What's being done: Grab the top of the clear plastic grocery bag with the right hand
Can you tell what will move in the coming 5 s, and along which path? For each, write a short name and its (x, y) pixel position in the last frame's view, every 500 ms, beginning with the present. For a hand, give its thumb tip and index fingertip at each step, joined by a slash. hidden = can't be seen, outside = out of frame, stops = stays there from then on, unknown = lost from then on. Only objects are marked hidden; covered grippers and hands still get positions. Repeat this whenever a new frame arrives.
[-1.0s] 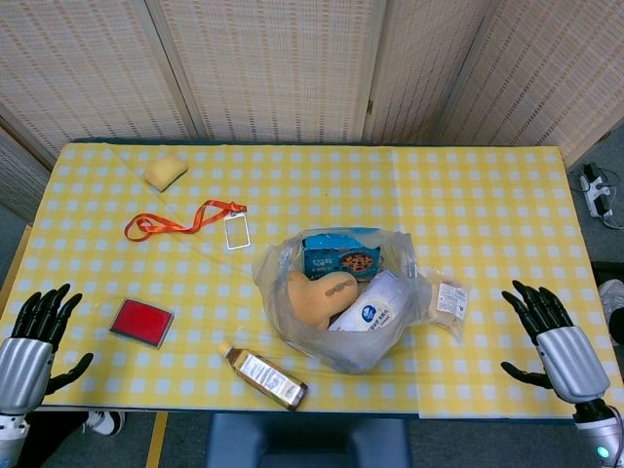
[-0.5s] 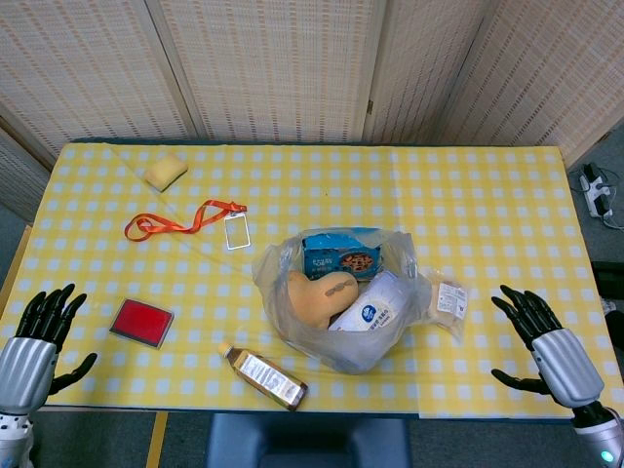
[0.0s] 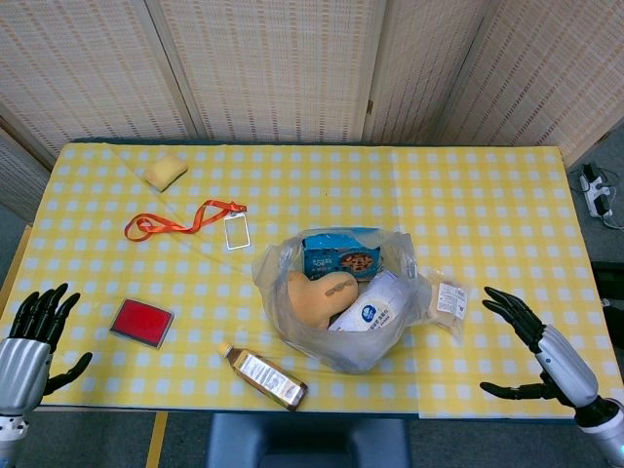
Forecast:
white packet with blue logo: (371, 311) (371, 311) (371, 311) (371, 311) (371, 311) (371, 311) (370, 313) (366, 319) (363, 325) (360, 328) (357, 331)
left robot hand: (91, 354)/(79, 294) (87, 354)/(74, 294) (83, 354)/(69, 293) (79, 352)/(63, 292) (79, 352)/(62, 292) (79, 354)/(62, 293) (80, 355)/(63, 294) (78, 357)/(60, 297) (75, 360)/(57, 299) stops
right robot hand: (481, 384)/(484, 301) (465, 389)/(454, 296) (466, 383)/(440, 278) (452, 373)/(419, 272) (438, 363)/(400, 264) (418, 363)/(378, 266) (396, 360)/(355, 265) (370, 356)/(331, 264) (350, 355)/(312, 265) (333, 353)/(300, 266) (316, 353)/(276, 262)

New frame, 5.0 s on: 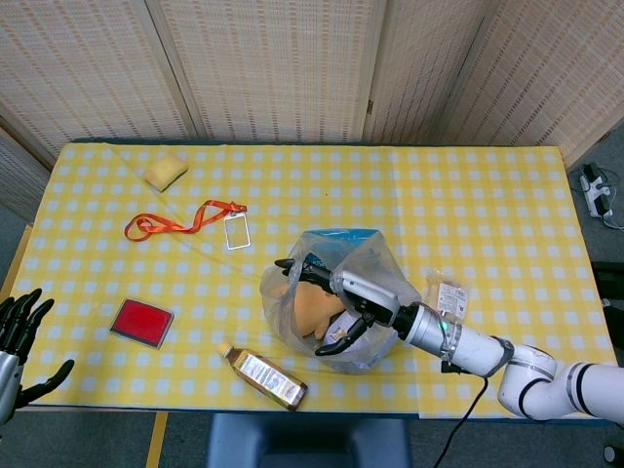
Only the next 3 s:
clear plastic grocery bag: (338, 299) (337, 301) (335, 303) (329, 303) (321, 301) (325, 292) (328, 289)
orange plush toy: (315, 306) (307, 309) (300, 310) (297, 308) (295, 301) (299, 290) (302, 287)
white packet with blue logo: (357, 331) (354, 333) (350, 336) (346, 337) (342, 334) (341, 327) (341, 324)
right robot hand: (316, 353)/(276, 262) (294, 347)/(254, 258) (278, 347)/(233, 260) (276, 332)/(224, 260) (290, 292)/(252, 270) (316, 243)/(303, 269) (333, 244)/(326, 273)

